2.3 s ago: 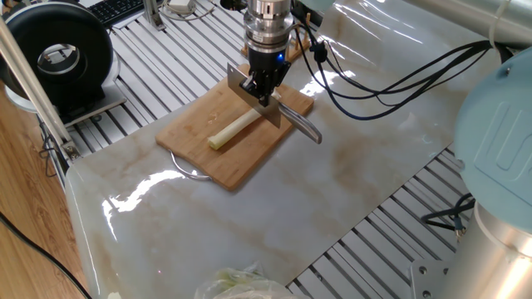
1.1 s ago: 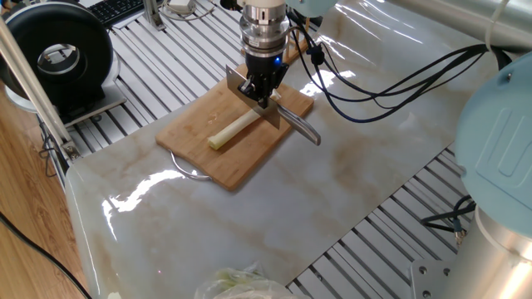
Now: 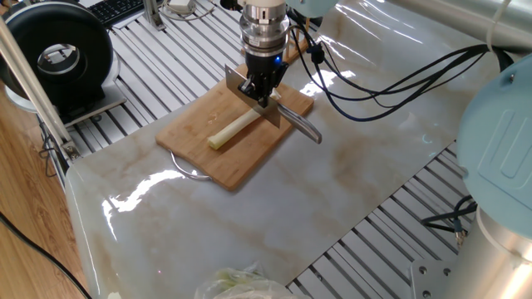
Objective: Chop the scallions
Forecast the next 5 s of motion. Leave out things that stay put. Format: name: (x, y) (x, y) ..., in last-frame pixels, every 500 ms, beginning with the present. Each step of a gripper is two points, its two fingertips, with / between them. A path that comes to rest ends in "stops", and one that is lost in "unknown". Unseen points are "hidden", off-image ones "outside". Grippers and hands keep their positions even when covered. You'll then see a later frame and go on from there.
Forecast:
steel cleaver: (268, 105) (267, 104) (265, 106) (265, 107) (264, 107) (264, 108) (263, 108) (262, 106) (261, 105) (263, 105) (257, 102)
gripper: (263, 105)/(263, 105) (263, 105)/(263, 104) (261, 106)/(261, 106) (260, 107)/(260, 106) (261, 107)/(261, 107) (261, 106)/(262, 106) (258, 105)/(259, 105) (251, 105)/(251, 104) (251, 103)/(251, 103) (253, 102)/(254, 102) (249, 100)/(250, 100)

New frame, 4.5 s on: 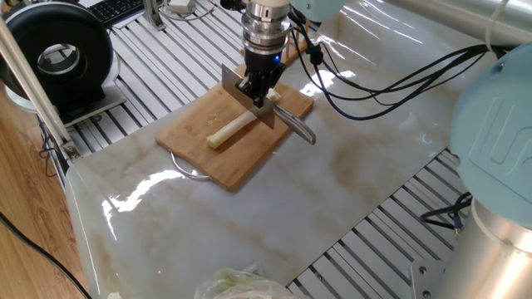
steel cleaver: (263, 105) (257, 102) (251, 99) (253, 100) (258, 102) (263, 104) (263, 103) (261, 101) stops

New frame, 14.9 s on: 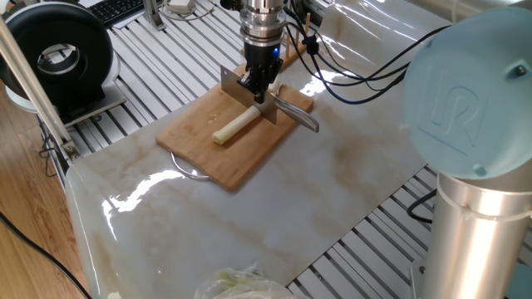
gripper: (261, 104)/(262, 104) (261, 104)/(261, 104) (263, 103)/(264, 103) (255, 101)/(255, 101) (249, 100)/(250, 100) (250, 101)/(250, 100) (255, 100)/(256, 100) (259, 102)/(259, 102) (262, 99)/(262, 99) (258, 103)/(258, 102) (259, 102)/(259, 102)

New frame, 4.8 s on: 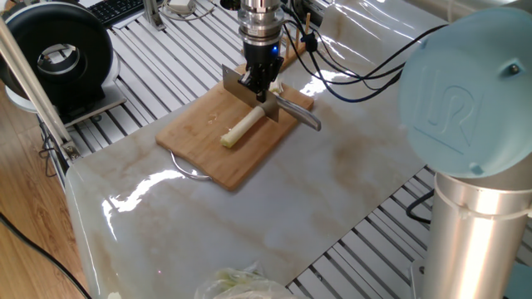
steel cleaver: (266, 100) (266, 100) (265, 101) (265, 101) (267, 101) (268, 101) (266, 100) (264, 100) (259, 100) stops

